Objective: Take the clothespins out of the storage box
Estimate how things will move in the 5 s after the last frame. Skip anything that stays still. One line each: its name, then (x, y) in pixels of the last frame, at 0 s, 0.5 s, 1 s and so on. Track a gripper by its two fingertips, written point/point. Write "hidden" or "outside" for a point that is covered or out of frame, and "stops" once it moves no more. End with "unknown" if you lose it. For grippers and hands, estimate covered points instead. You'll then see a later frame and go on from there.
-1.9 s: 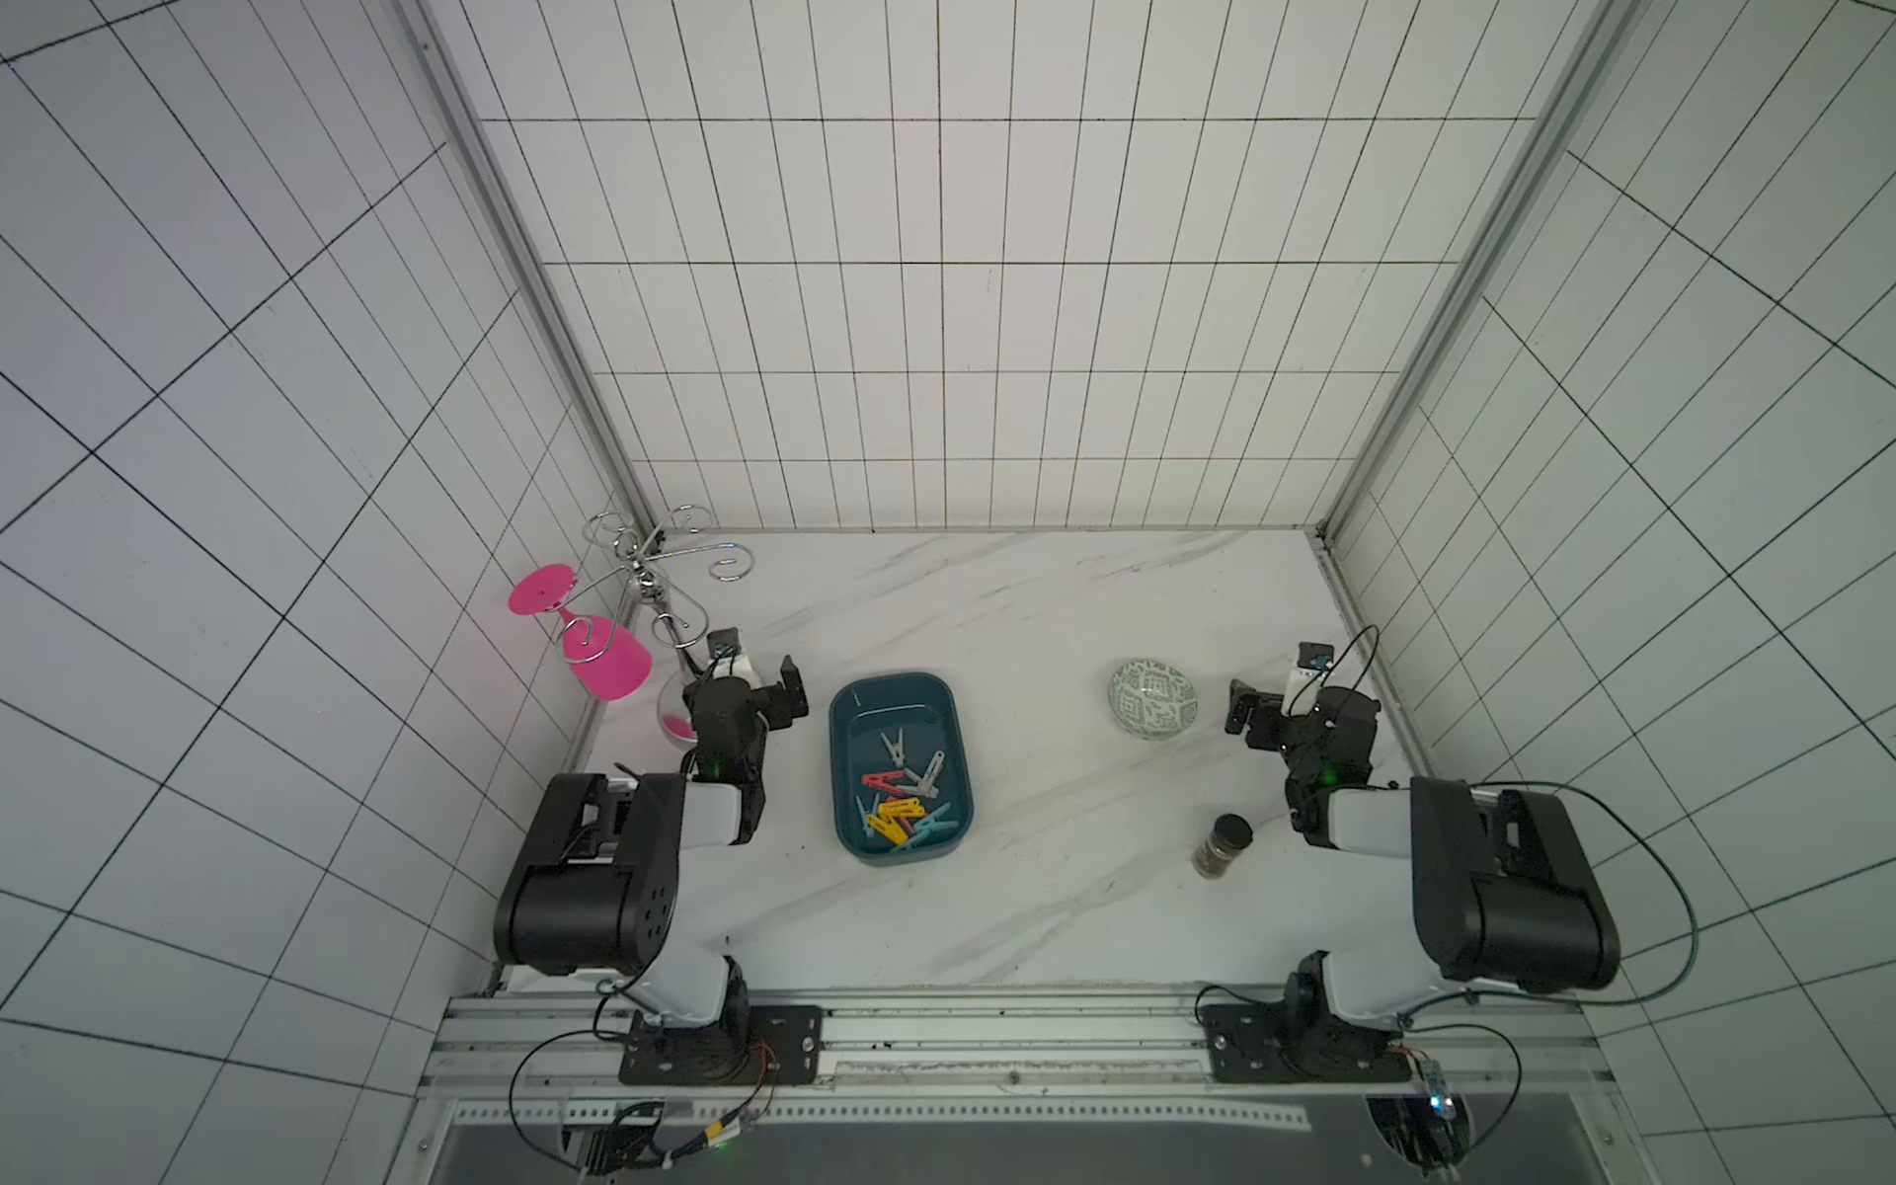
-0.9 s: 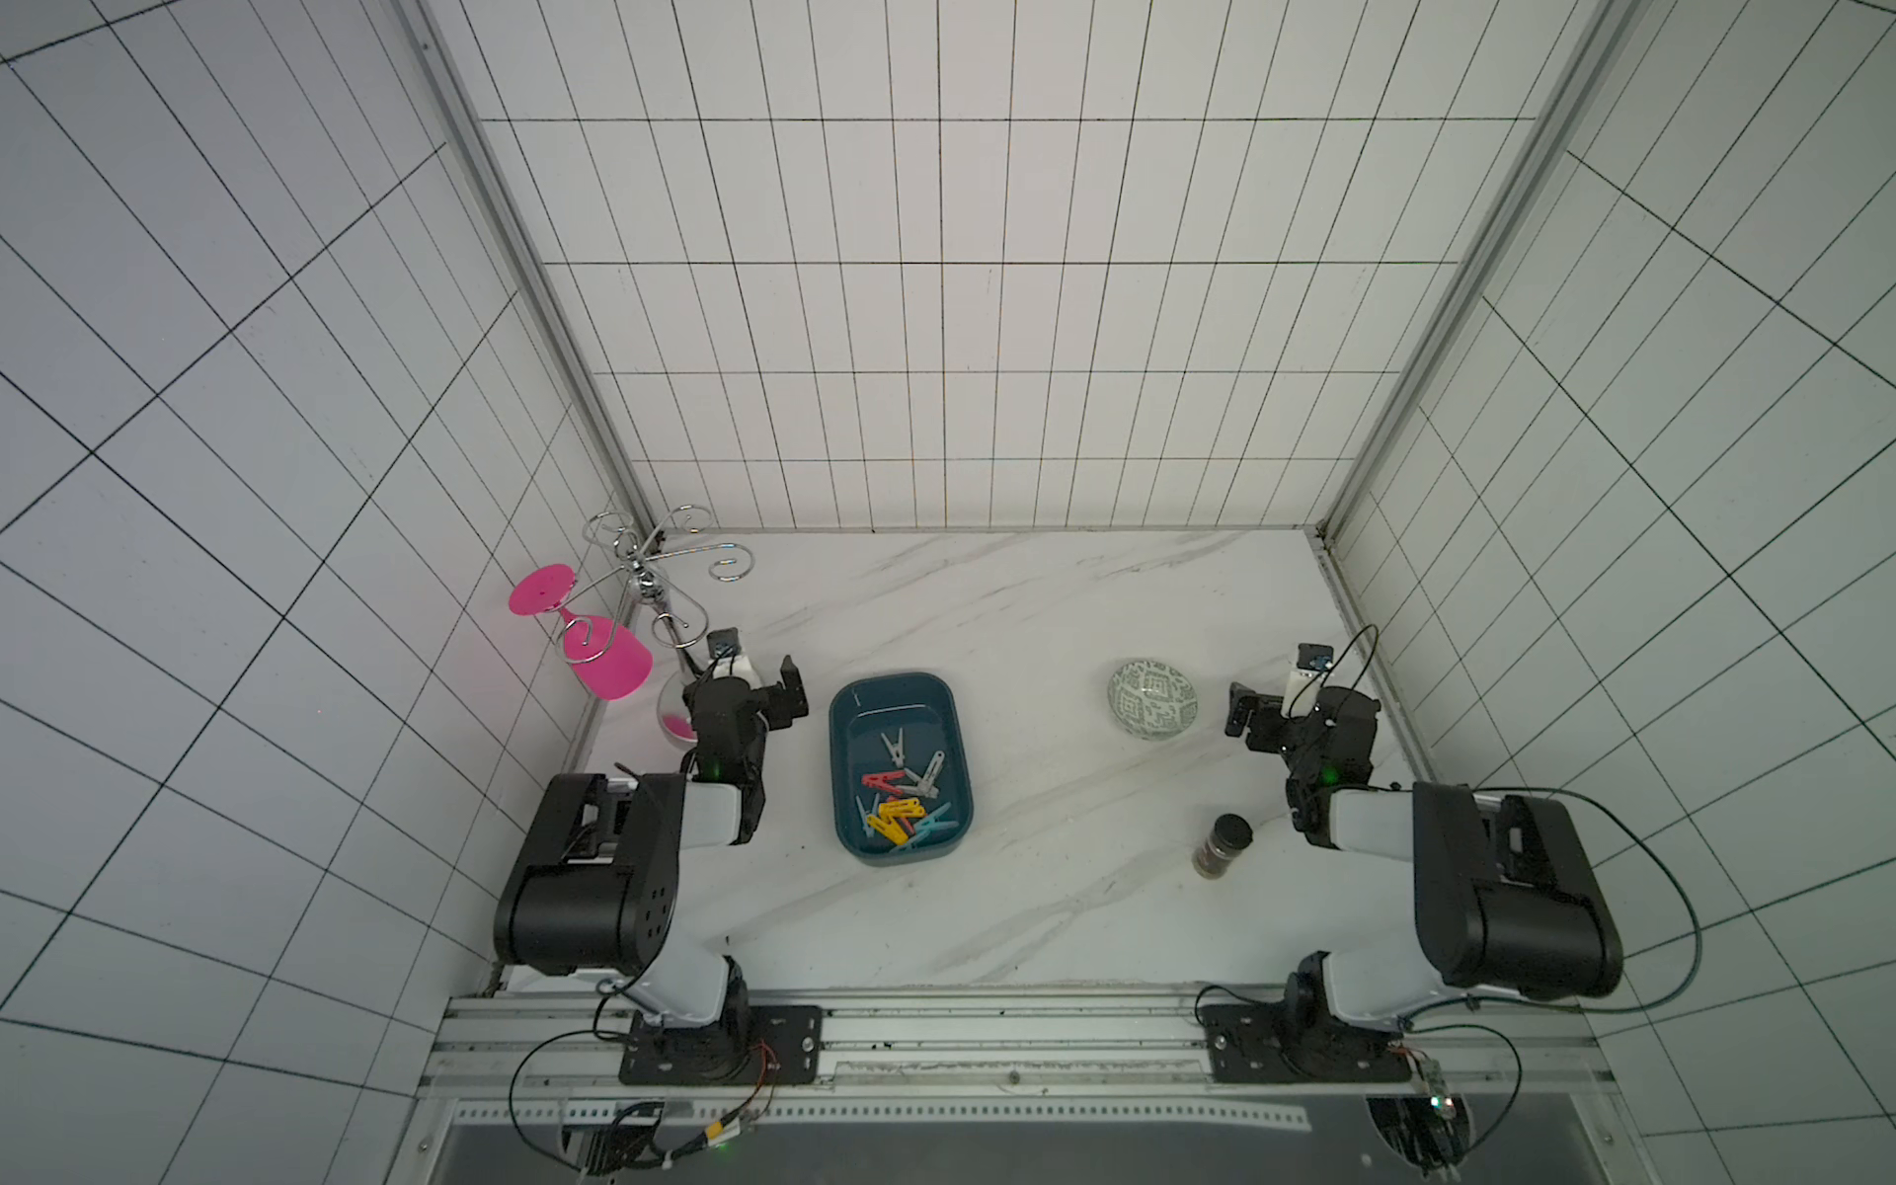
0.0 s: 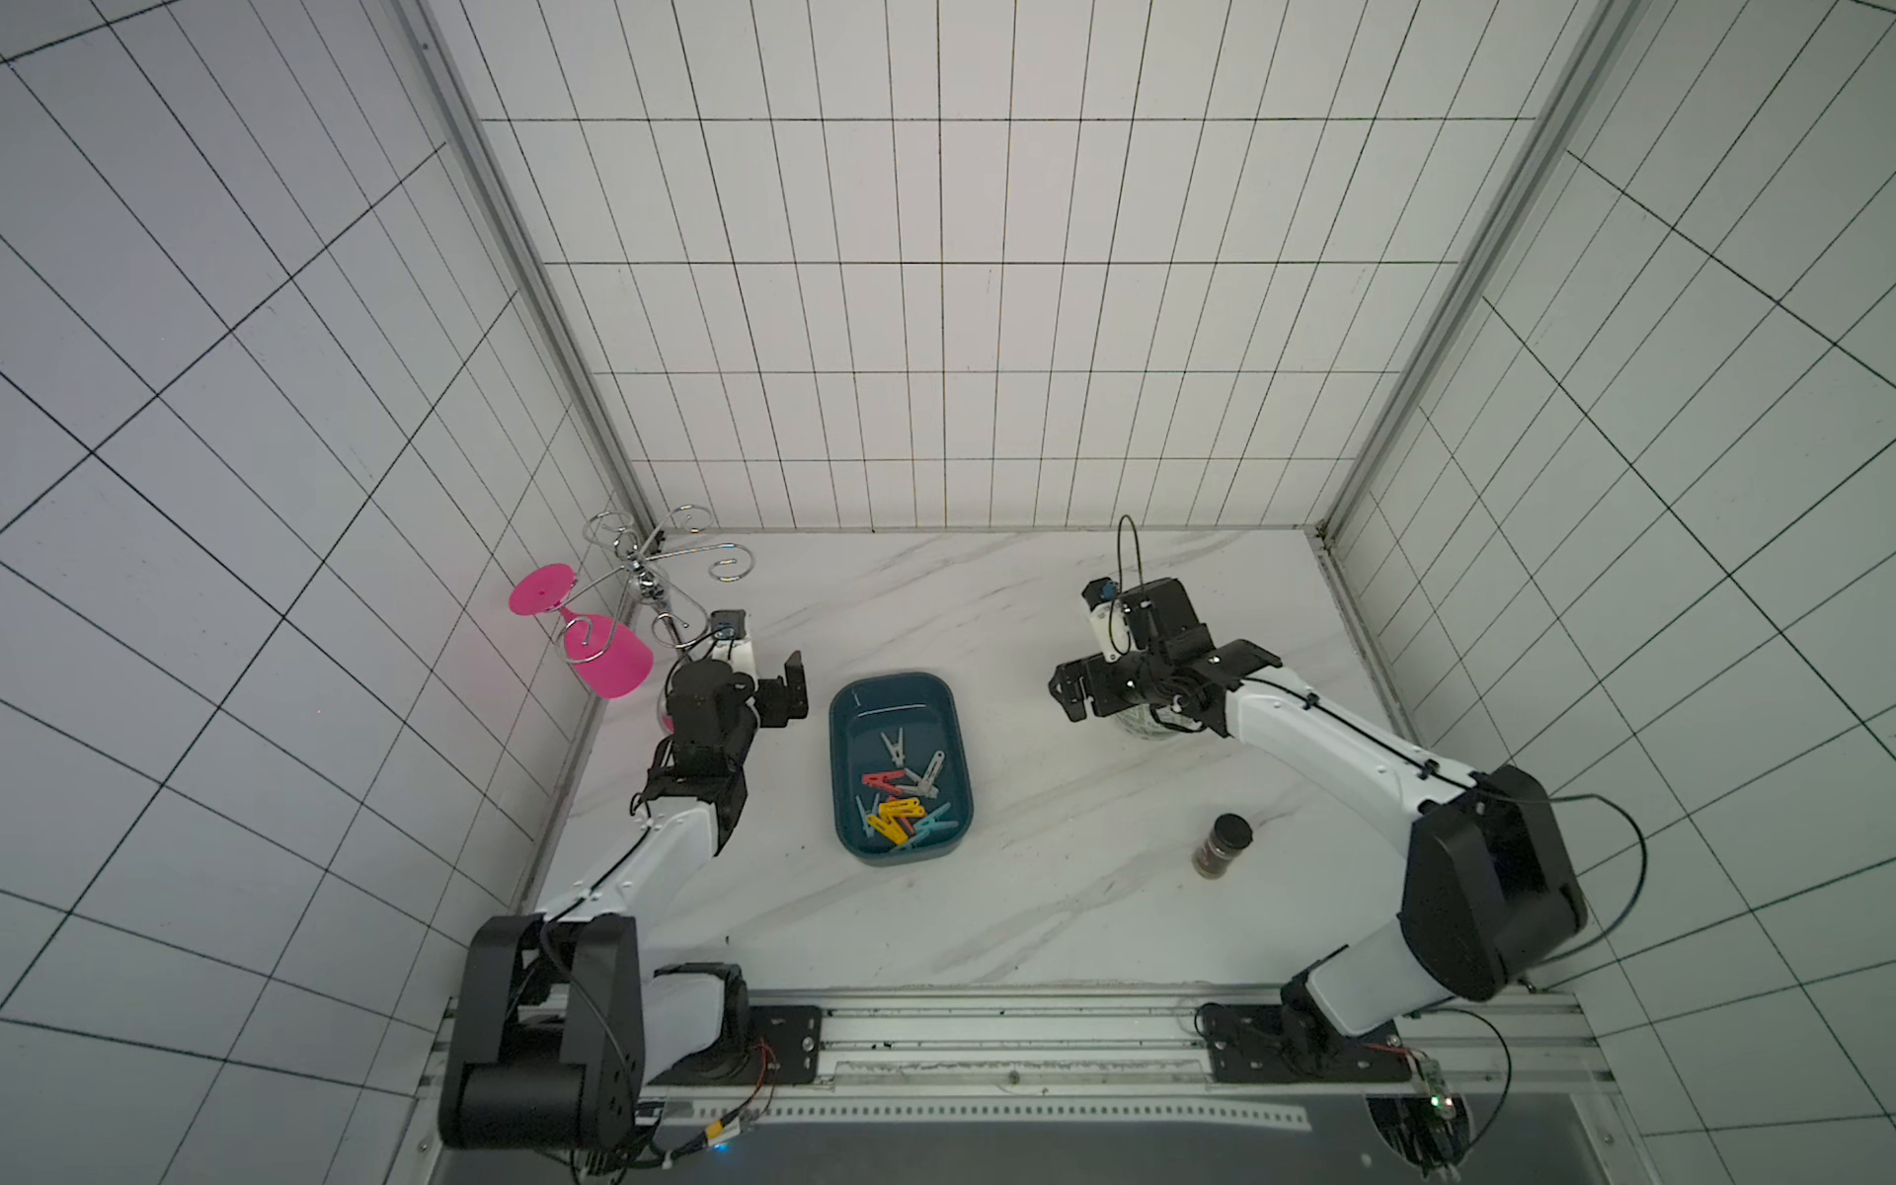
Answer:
teal storage box: (901, 767) (901, 767) (928, 771) (955, 775) (1014, 799) (1056, 825) stops
gray clothespin: (895, 747) (895, 747) (914, 751) (934, 756) (988, 780) (1030, 801) (1037, 806) (1037, 806) (1037, 806) (1035, 798) (1019, 744)
gray clothespin: (933, 770) (933, 770) (958, 770) (983, 770) (1039, 799) (1080, 830) stops
gray clothespin: (915, 785) (915, 785) (943, 788) (970, 790) (1025, 819) (1064, 847) stops
red clothespin: (883, 782) (883, 782) (910, 788) (937, 794) (989, 820) (1025, 844) stops
yellow clothespin: (901, 809) (901, 809) (931, 814) (962, 819) (1016, 847) (1052, 876) stops
robot's left gripper: (722, 658)/(796, 657) (731, 664)/(805, 672) (727, 667)/(802, 672) (725, 668)/(801, 672) (733, 670)/(809, 675) (759, 670)/(833, 681) (788, 683)/(859, 704) (860, 698)/(918, 743) (853, 699)/(911, 743) (847, 699)/(908, 742) (832, 694)/(897, 731)
robot's right gripper: (1055, 685)/(1118, 666) (951, 724)/(1006, 694) (950, 742)/(982, 725) (976, 732)/(984, 728) (1067, 753)/(1075, 752) (1112, 809)/(1124, 807) (1112, 802)/(1142, 800) (1072, 813)/(1103, 802) (1032, 827)/(1063, 810) (1040, 819)/(1050, 813) (1024, 738)/(1034, 732)

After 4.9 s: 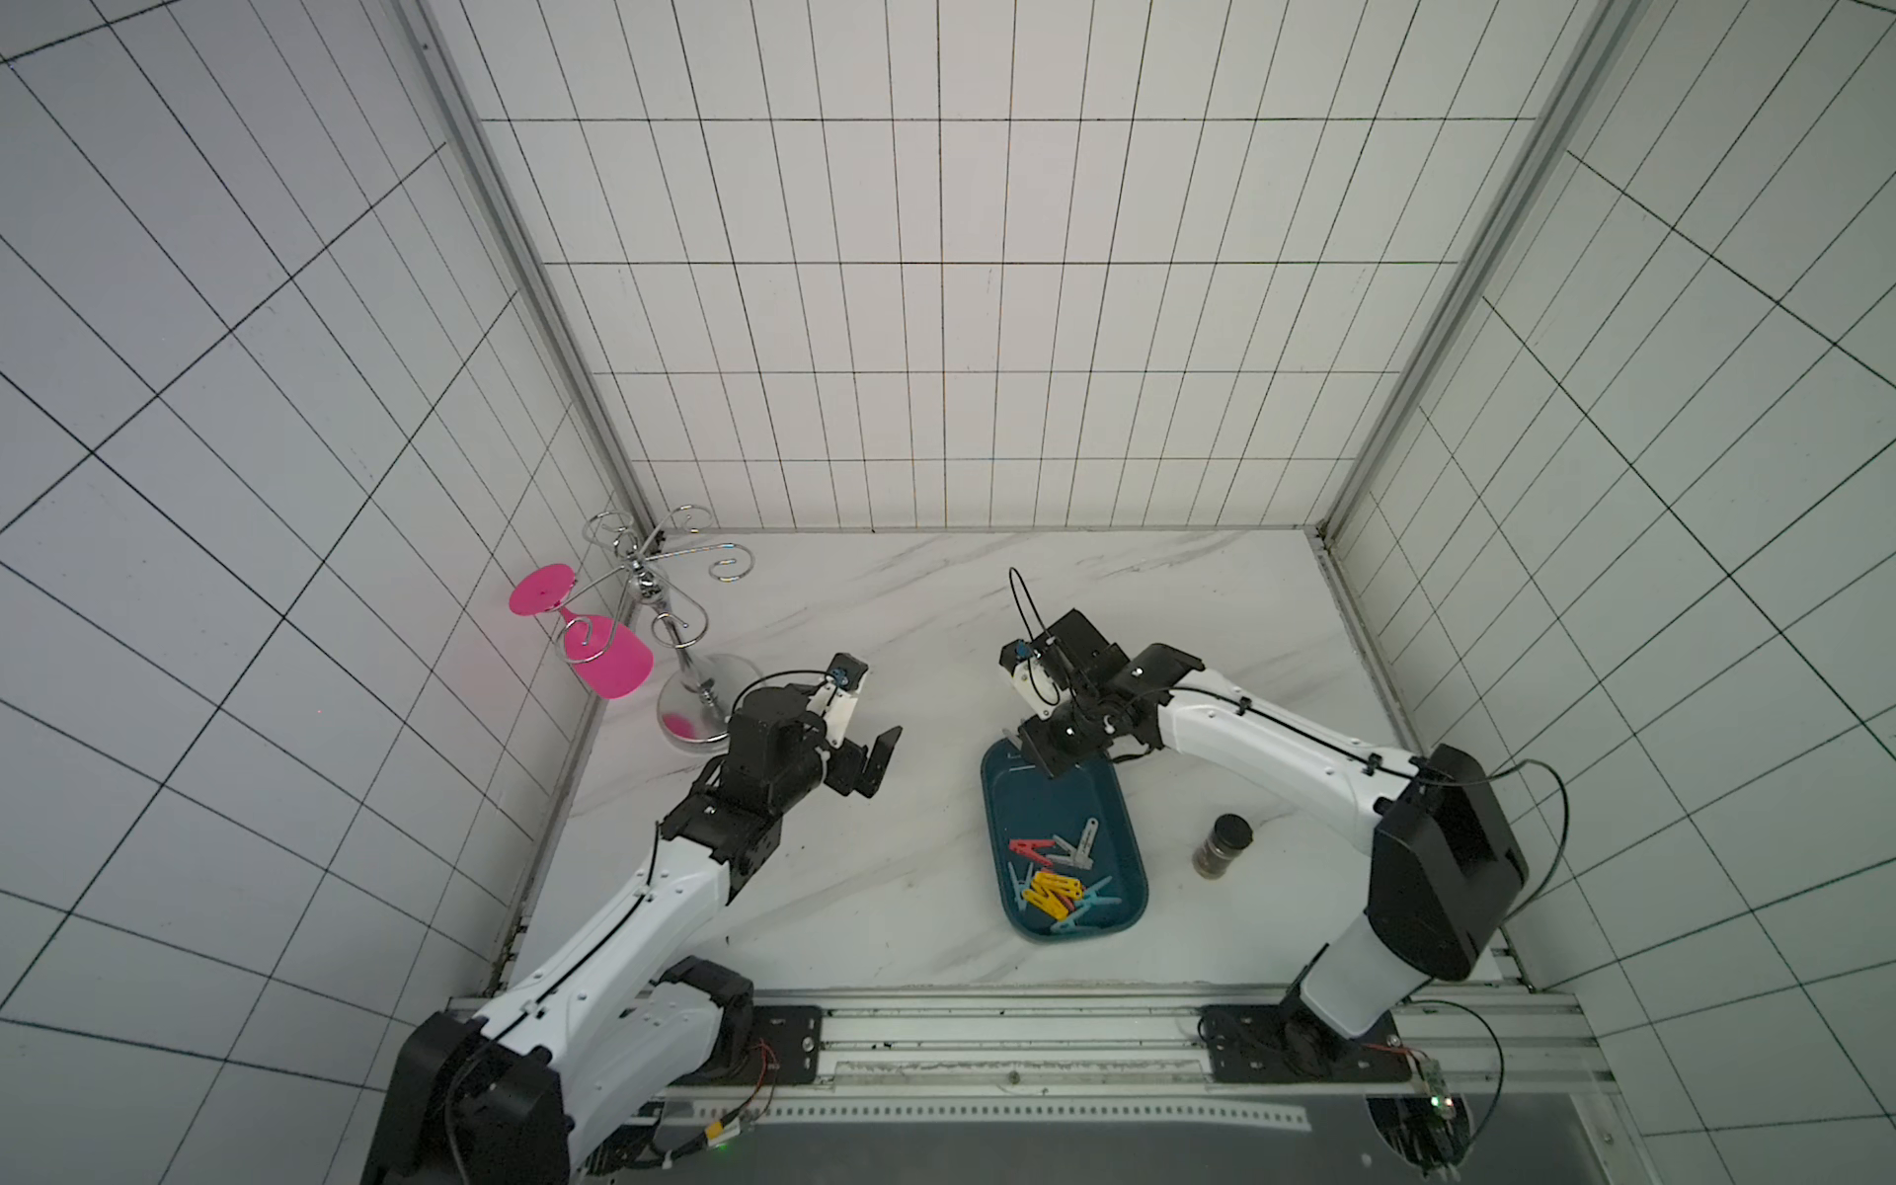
gray clothespin: (1019, 744) hidden hidden (1022, 684) stops
gray clothespin: (1087, 838) (1087, 838) (1087, 838) (1087, 838) (1087, 838) (1087, 838) (1087, 838) (1087, 841) (1092, 756) (1087, 678) (1058, 678)
robot's right gripper: (1028, 756)/(1038, 750) (1022, 679)/(1032, 676) (1019, 691)/(1034, 688) (1036, 669)/(1059, 665) (1057, 777)/(1081, 770) (1067, 825)/(1098, 818) (1070, 840)/(1102, 832) (1080, 841)/(1094, 837) (1078, 758)/(1089, 756) (1082, 672)/(1093, 672) (1056, 673)/(1066, 673)

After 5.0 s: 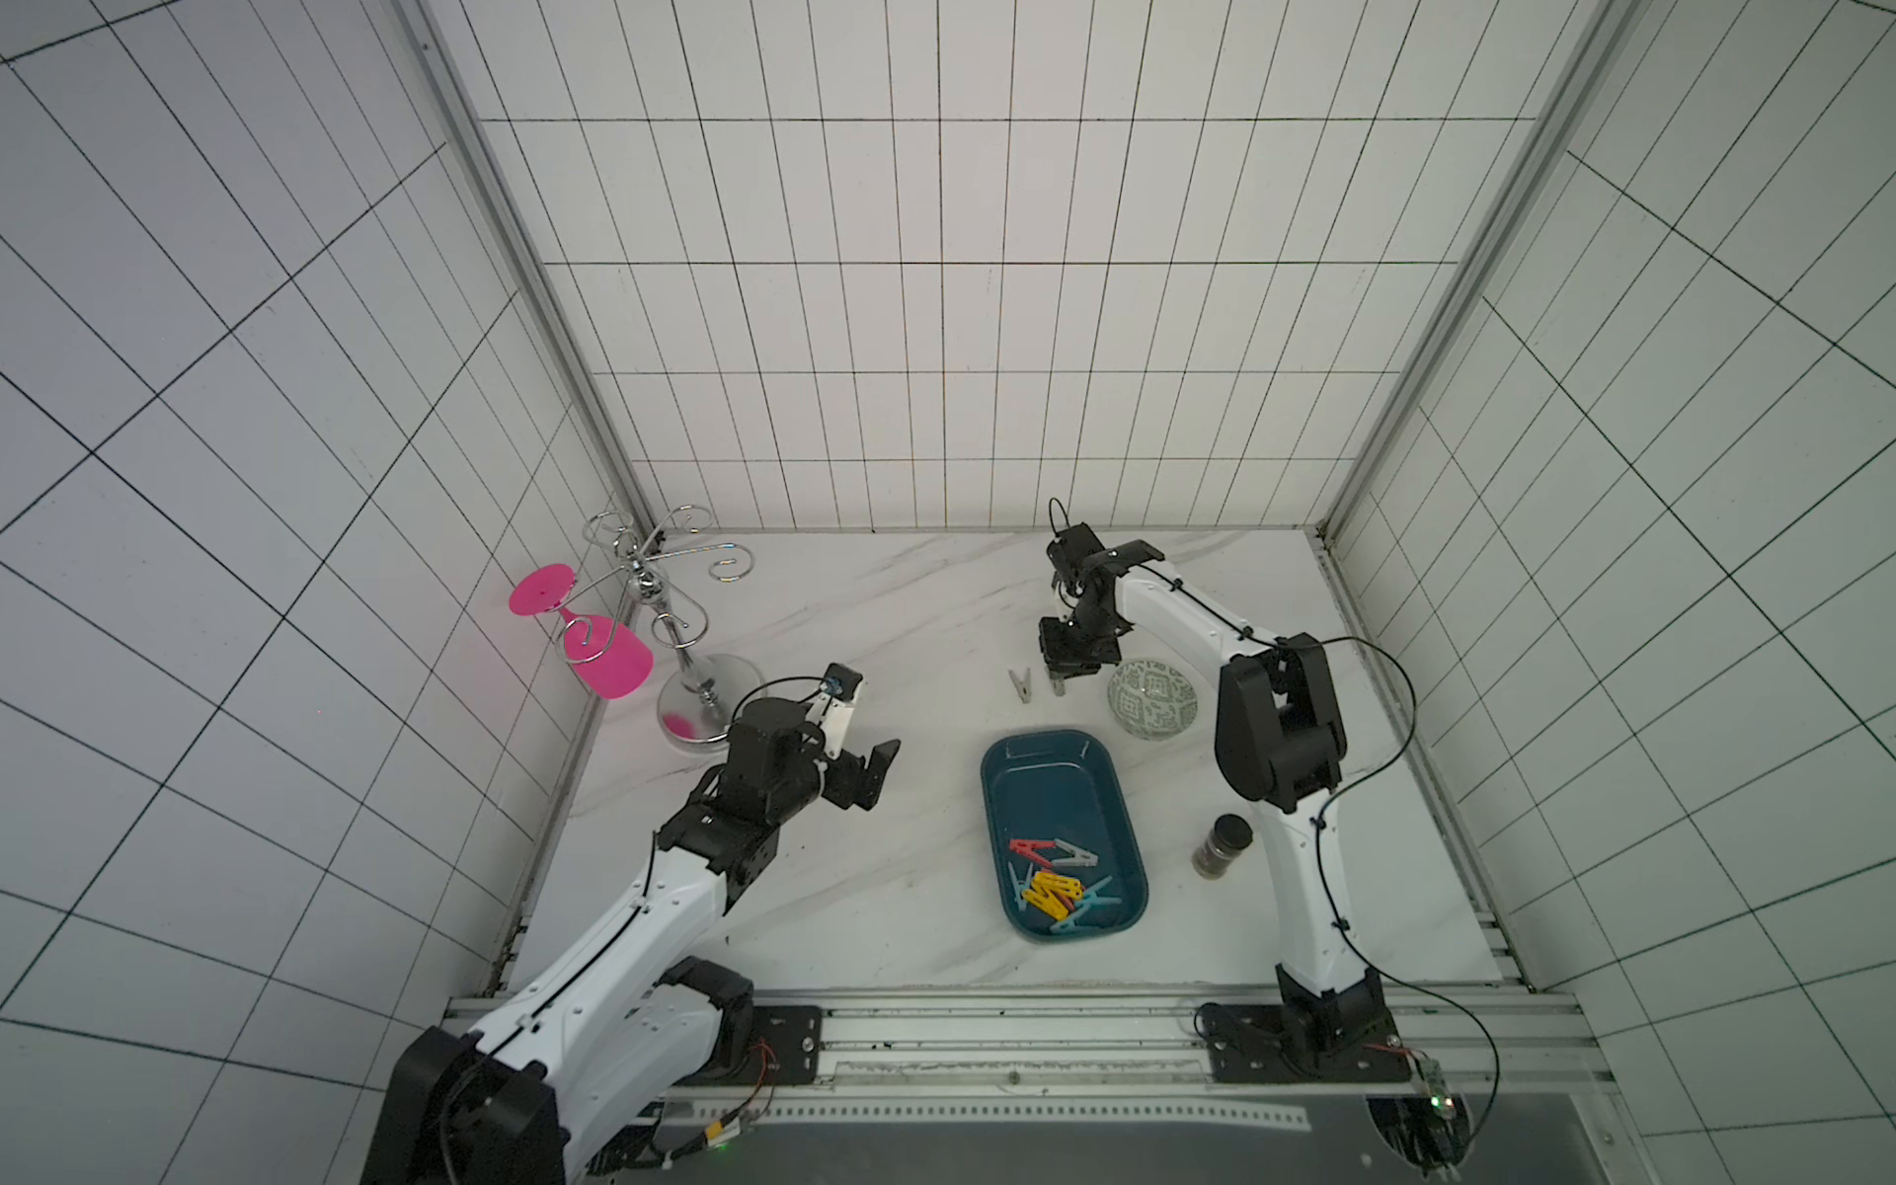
gray clothespin: (1072, 853) (1072, 853) (1072, 853) (1072, 853) (1072, 853) (1072, 856) (1074, 844) (1054, 760) (1020, 690) (1000, 683) (998, 689)
robot's right gripper: (1055, 673)/(1066, 673) (1047, 670)/(1066, 671) (1060, 642)/(1081, 639) (1056, 767)/(1071, 752) (1050, 832)/(1063, 813) (1064, 849)/(1073, 835) (1069, 839)/(1074, 832) (1061, 768)/(1066, 763) (1014, 670)/(1021, 668) (999, 670)/(1007, 669) (998, 675)/(1009, 674)

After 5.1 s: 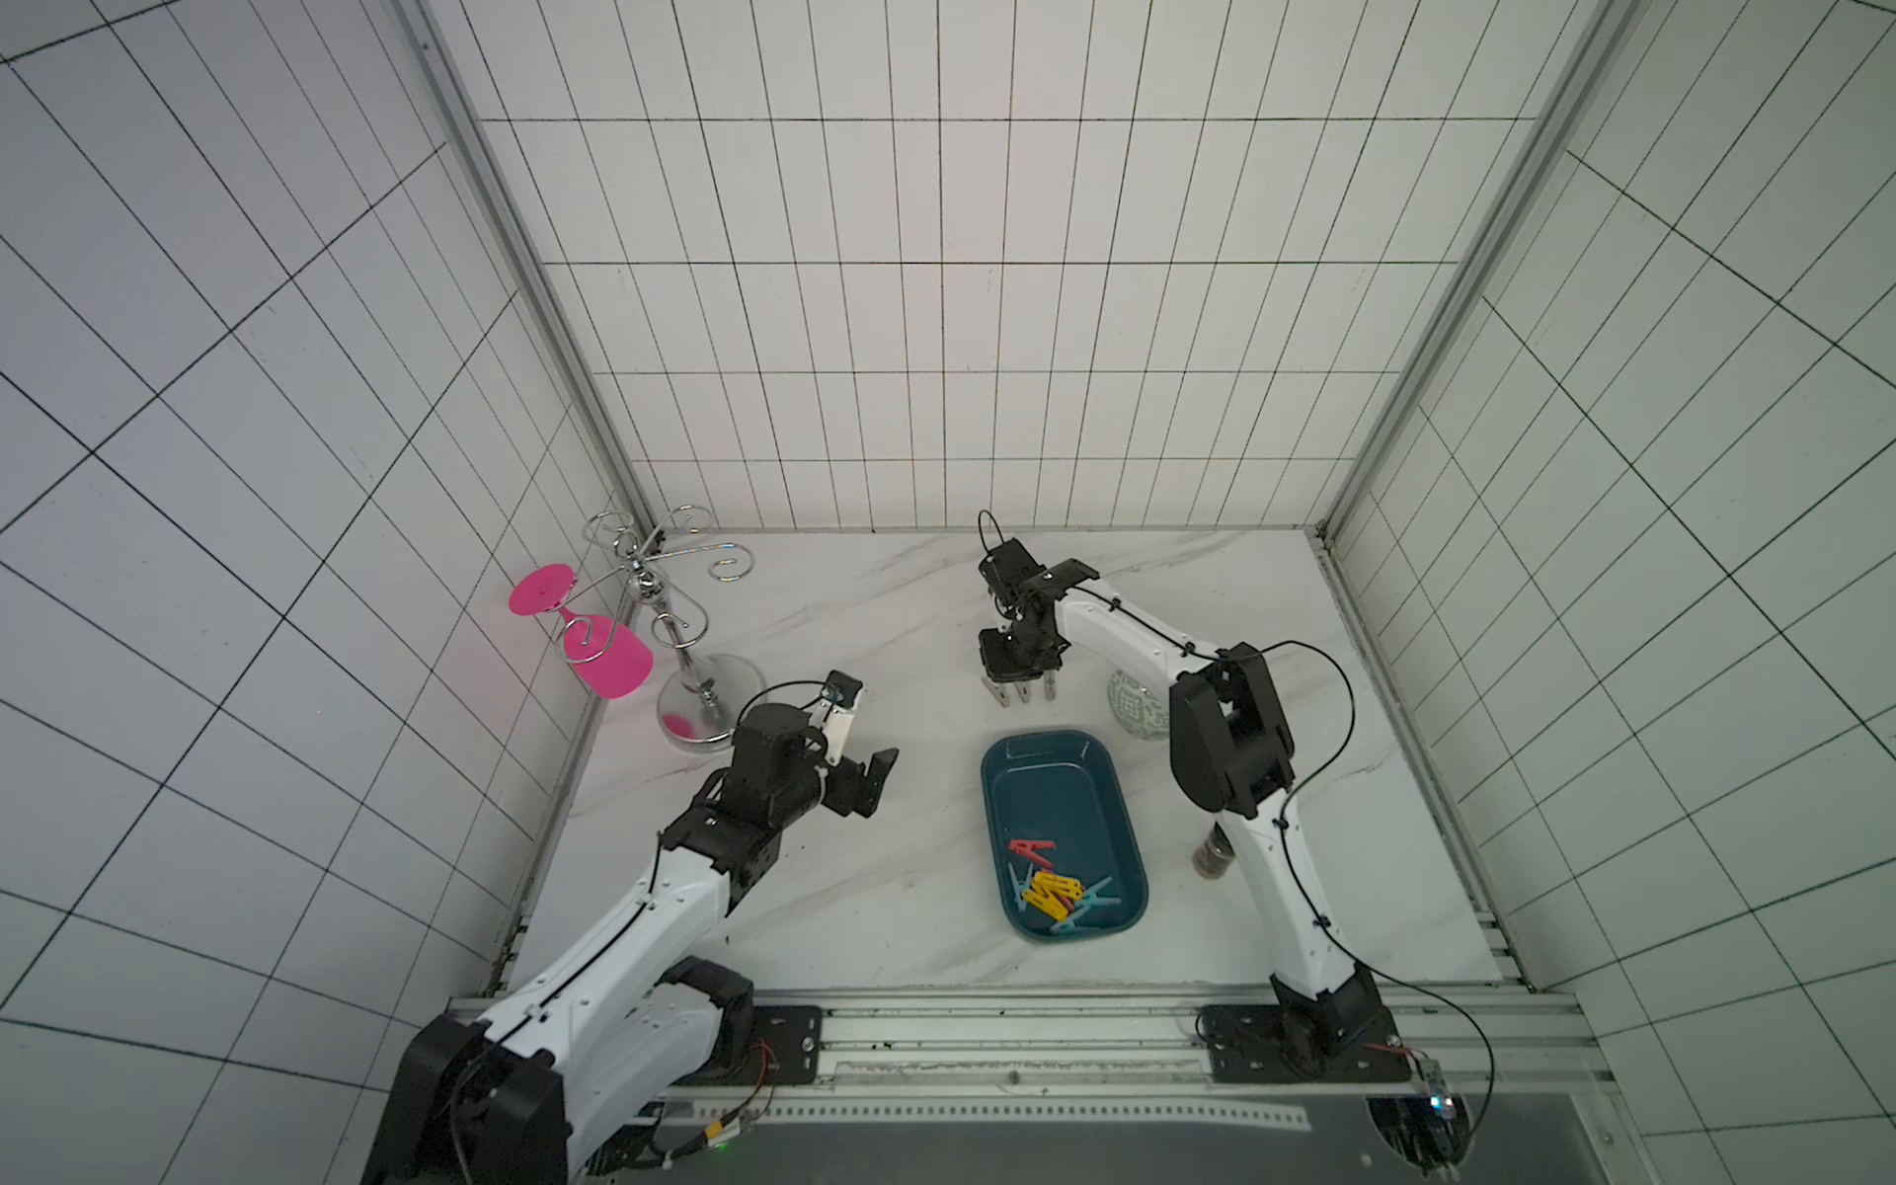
red clothespin: (1031, 850) (1031, 850) (1031, 850) (1030, 850) (1029, 850) (1019, 856) (1019, 856) (1019, 856) (1014, 851) (1011, 845) (1015, 804)
robot's right gripper: (999, 675)/(1011, 674) (1001, 646)/(1018, 641) (1021, 733)/(1037, 718) (1029, 810)/(1038, 785) (1048, 857)/(1055, 832) (1050, 858)/(1053, 849) (1049, 847)/(1050, 843) (1041, 852)/(1049, 831) (1029, 847)/(1034, 836) (1030, 848)/(1033, 841) (1039, 812)/(1040, 809)

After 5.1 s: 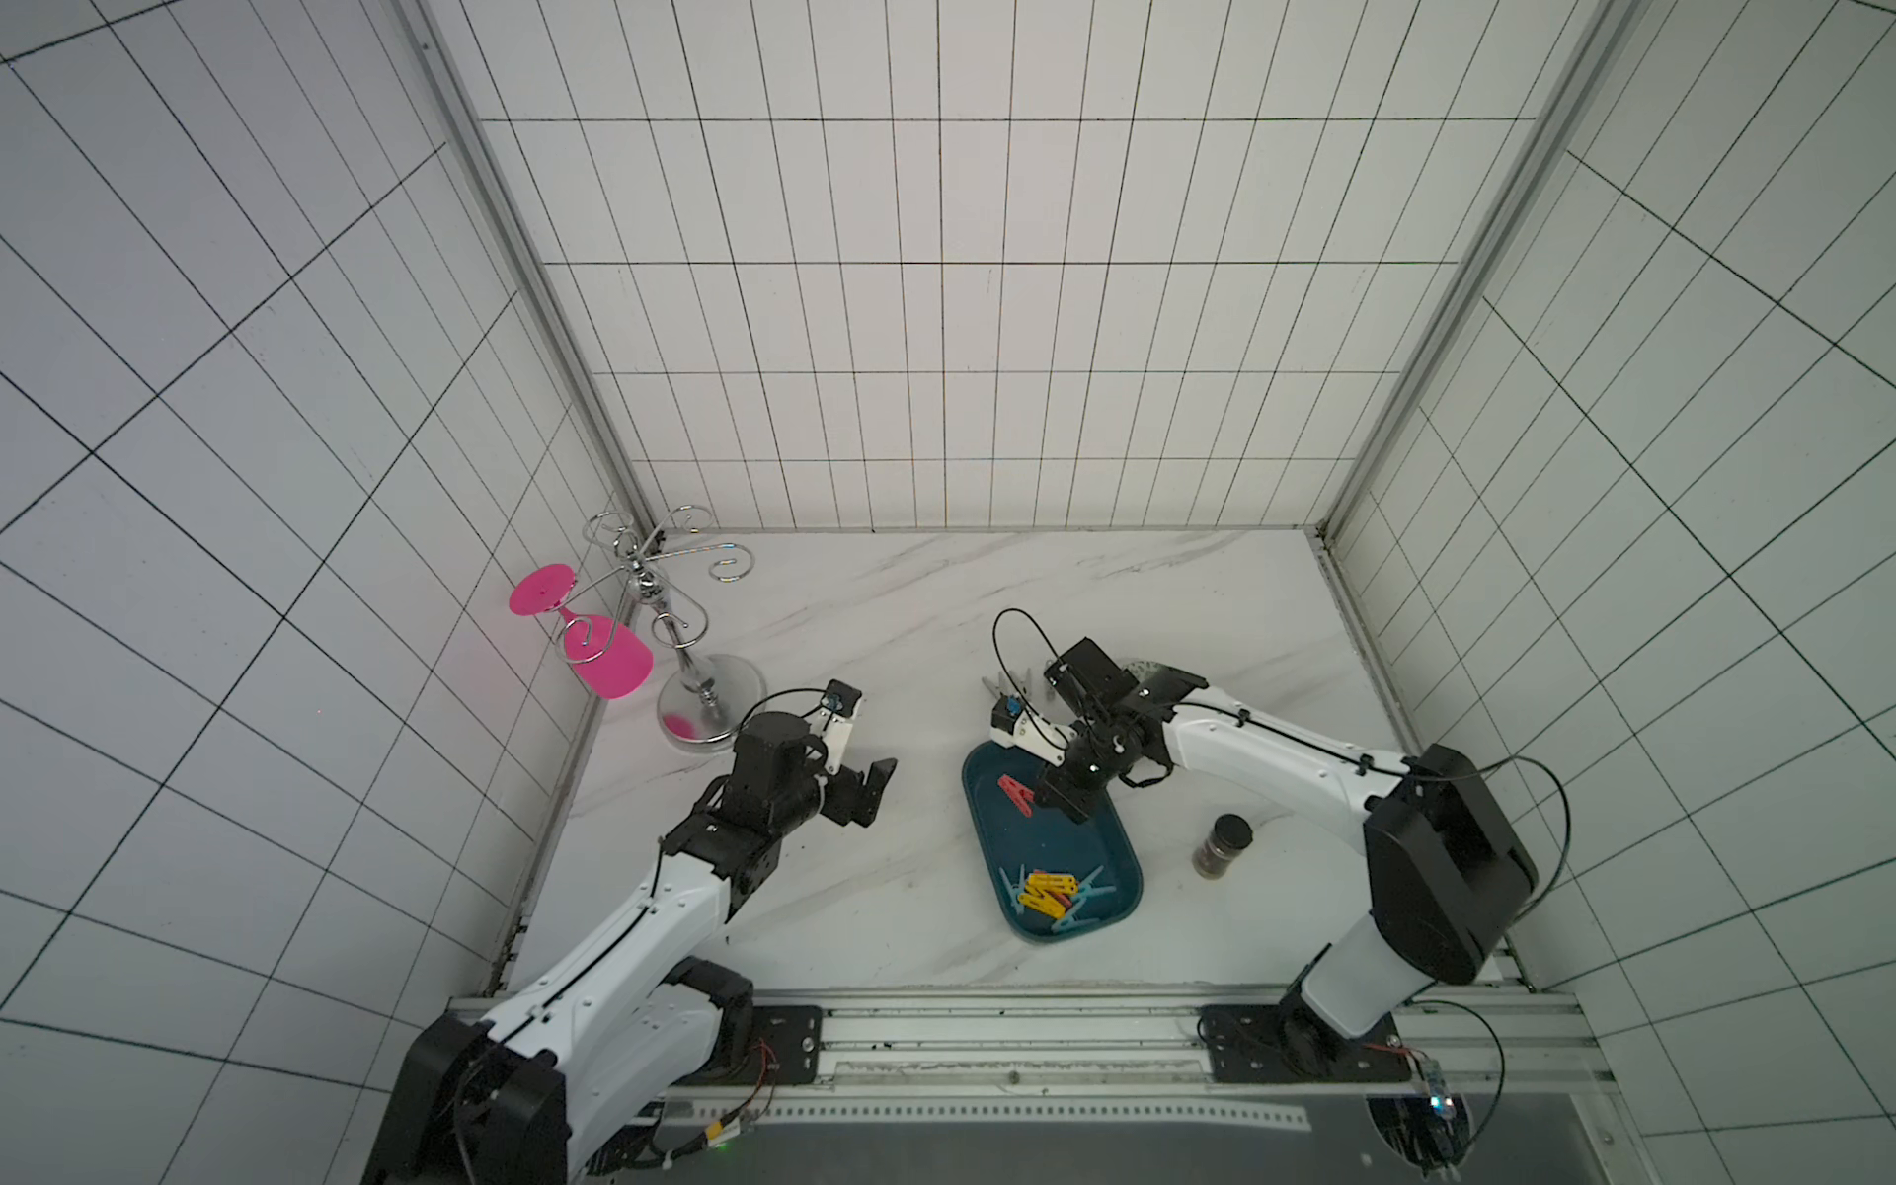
red clothespin: (1016, 794) (975, 705) (963, 685) (981, 691) (984, 693) hidden (984, 693) stops
robot's left gripper: (831, 732)/(893, 765) (831, 732)/(893, 764) (833, 732)/(894, 765) (843, 734)/(901, 773) (909, 725)/(953, 784) (982, 774)/(1010, 833) (1028, 813)/(1047, 862) (1050, 842)/(1058, 891) (1064, 853)/(1068, 895) (1064, 872)/(1066, 897) (1058, 869)/(1060, 878)
robot's right gripper: (1039, 801)/(1041, 798) (994, 717)/(998, 715) (977, 695)/(982, 693) (984, 691)/(996, 687) (1012, 654)/(1041, 647) (1075, 715)/(1109, 702) (1123, 749)/(1160, 737) (1132, 757)/(1169, 747) (1145, 764)/(1184, 754) (1152, 766)/(1189, 755) (1157, 775)/(1193, 765)

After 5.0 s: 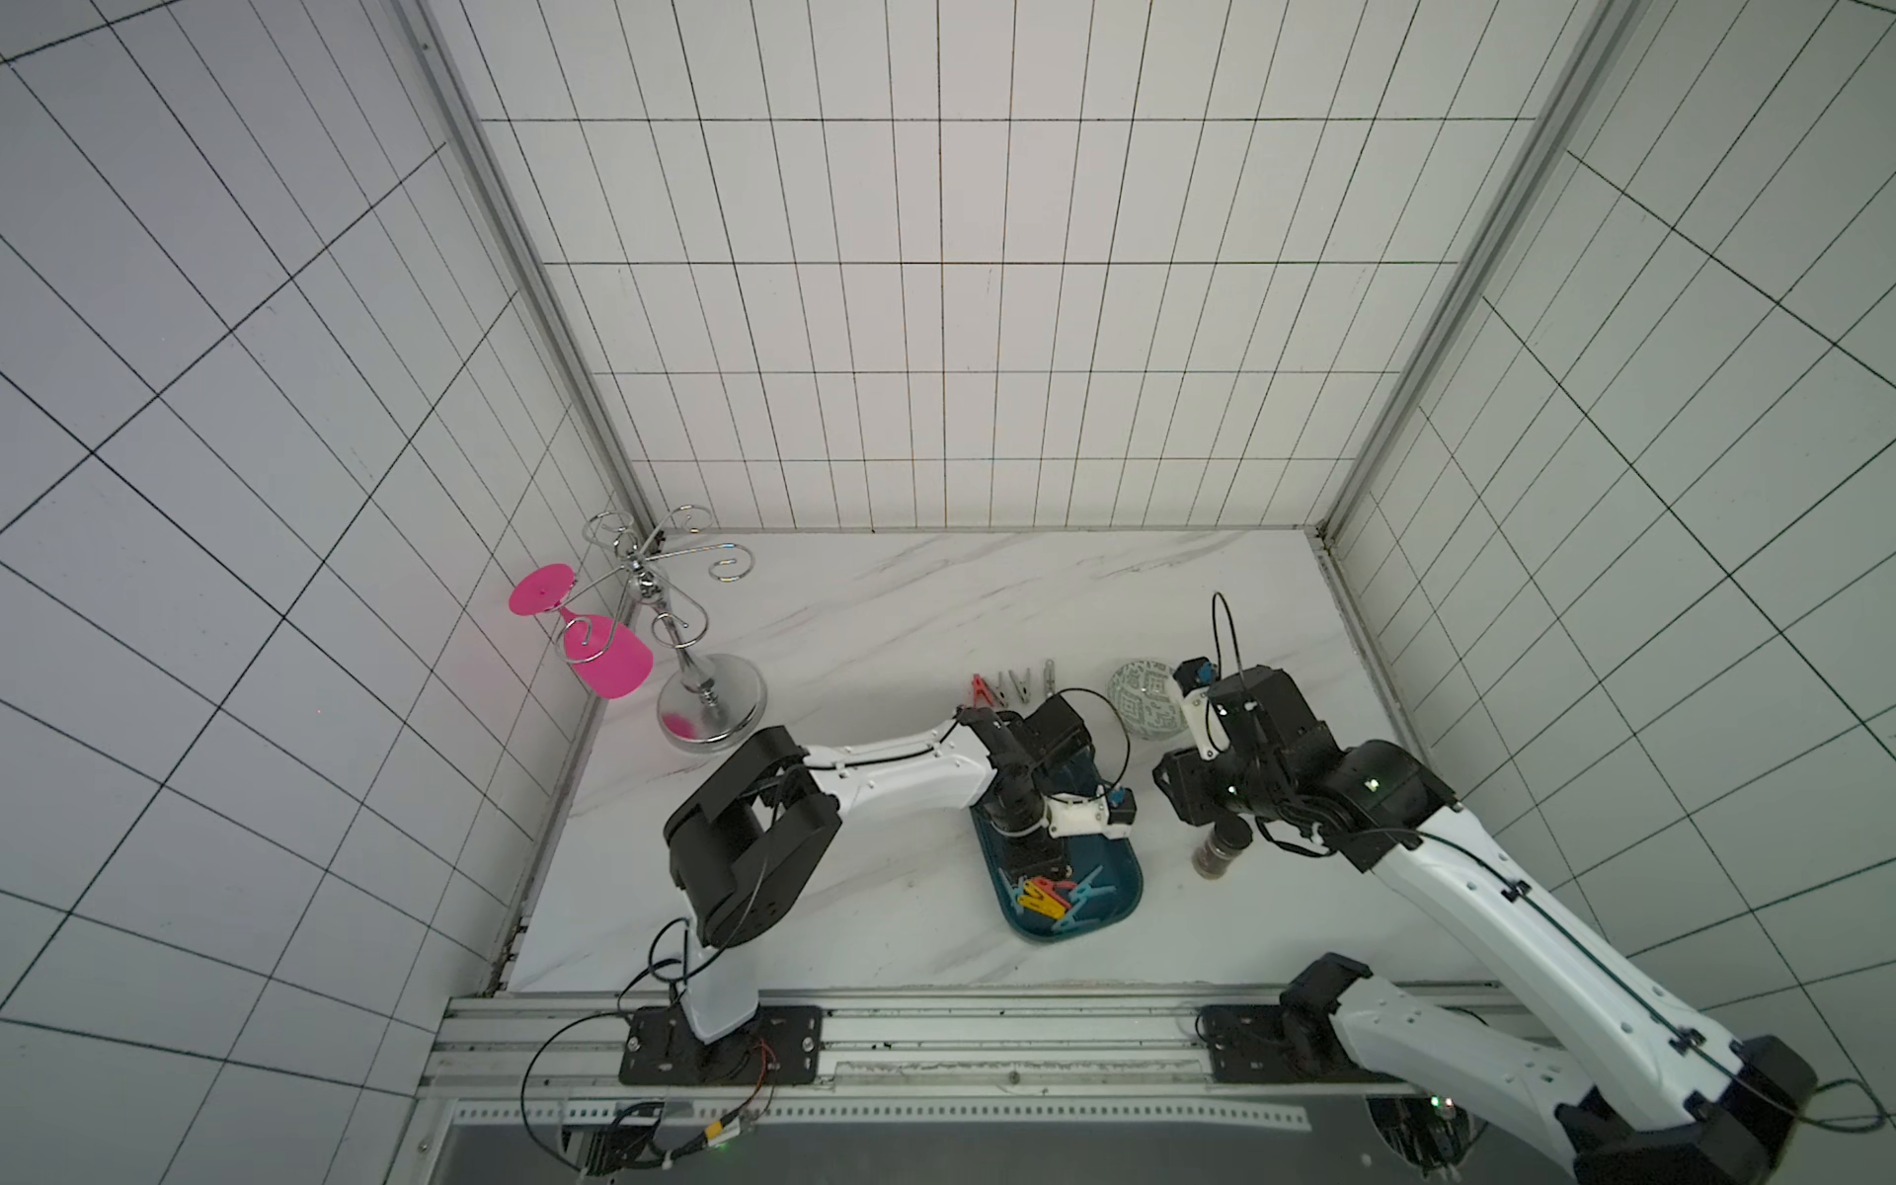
yellow clothespin: (1046, 871) (963, 779) hidden hidden hidden (939, 723) stops
robot's left gripper: (1058, 869)/(1060, 878) (953, 779)/(958, 786) (896, 790)/(902, 797) (920, 751)/(926, 757) (946, 717)/(952, 721) (948, 712)/(965, 727) (1004, 751)/(1007, 777) (1056, 814)/(1055, 843) (1071, 850)/(1072, 880) (1068, 875)/(1069, 903) (1070, 882)/(1071, 889)
robot's right gripper: (1157, 775)/(1193, 765) (1155, 776)/(1192, 768) (1139, 776)/(1176, 767) (1133, 770)/(1169, 761) (1131, 770)/(1167, 762) (1128, 773)/(1172, 762) (1123, 796)/(1178, 780) (1134, 805)/(1189, 792) stops

